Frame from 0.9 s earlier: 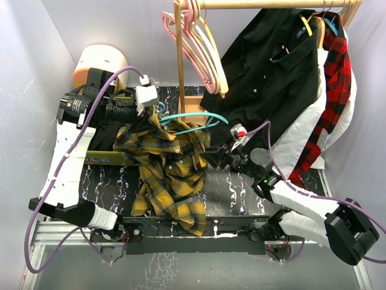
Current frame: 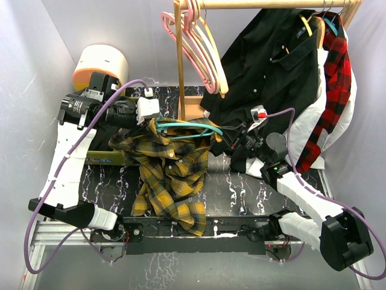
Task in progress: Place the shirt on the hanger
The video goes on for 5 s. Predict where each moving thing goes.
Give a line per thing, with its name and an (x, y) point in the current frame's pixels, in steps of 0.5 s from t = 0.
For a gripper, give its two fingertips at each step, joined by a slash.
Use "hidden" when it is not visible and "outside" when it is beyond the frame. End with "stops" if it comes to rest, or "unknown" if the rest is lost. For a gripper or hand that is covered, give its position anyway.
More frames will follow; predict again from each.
yellow plaid shirt: (168, 167) (168, 167) (168, 167) (167, 161) (163, 141) (160, 142) (162, 152) (165, 162) (167, 165) (168, 165) (172, 167)
teal hanger: (170, 130) (167, 131) (168, 133) (161, 124) (146, 101) (144, 105) (152, 122) (158, 136) (161, 142) (163, 143) (174, 147)
robot's left gripper: (151, 131)/(151, 132) (148, 129)/(148, 130) (154, 136)/(154, 138) (153, 123)/(153, 125) (135, 96)/(136, 98) (135, 107)/(137, 108) (138, 117)/(139, 119) (149, 141)/(149, 143) (150, 143)/(150, 145) (151, 142)/(151, 143) (154, 131)/(157, 149)
robot's right gripper: (218, 127)/(219, 127) (219, 126)/(219, 126) (216, 118)/(217, 118) (185, 133)/(185, 133) (158, 81)/(158, 81) (157, 117)/(157, 117) (165, 152)/(175, 134) (206, 153)/(213, 129) (194, 151)/(194, 132) (187, 144)/(187, 142) (202, 164)/(203, 162)

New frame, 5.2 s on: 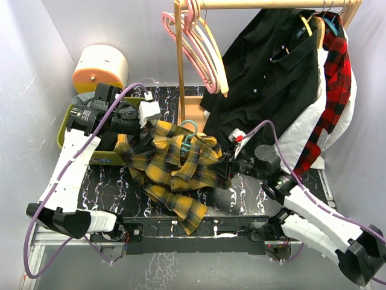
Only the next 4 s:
yellow plaid shirt: (175, 169) (179, 163) (195, 150) (215, 133) (224, 116) (227, 106) (230, 95) (228, 95) (227, 95)
teal hanger: (181, 149) (198, 141) (217, 121) (238, 97) (253, 64) (258, 48) (263, 32) (260, 33) (258, 35)
robot's left gripper: (153, 129)/(157, 148) (138, 100)/(152, 118) (124, 80)/(143, 94) (116, 80)/(137, 95) (120, 92)/(139, 106) (96, 107)/(120, 116) (95, 108)/(119, 114) (98, 116)/(121, 119) (86, 126)/(110, 125)
robot's right gripper: (208, 164)/(209, 163) (224, 162)/(226, 161) (240, 132)/(242, 132) (262, 119)/(264, 118) (277, 86)/(279, 86) (282, 58)/(285, 58) (285, 51)/(287, 51) (282, 34)/(311, 37) (246, 75)/(264, 67)

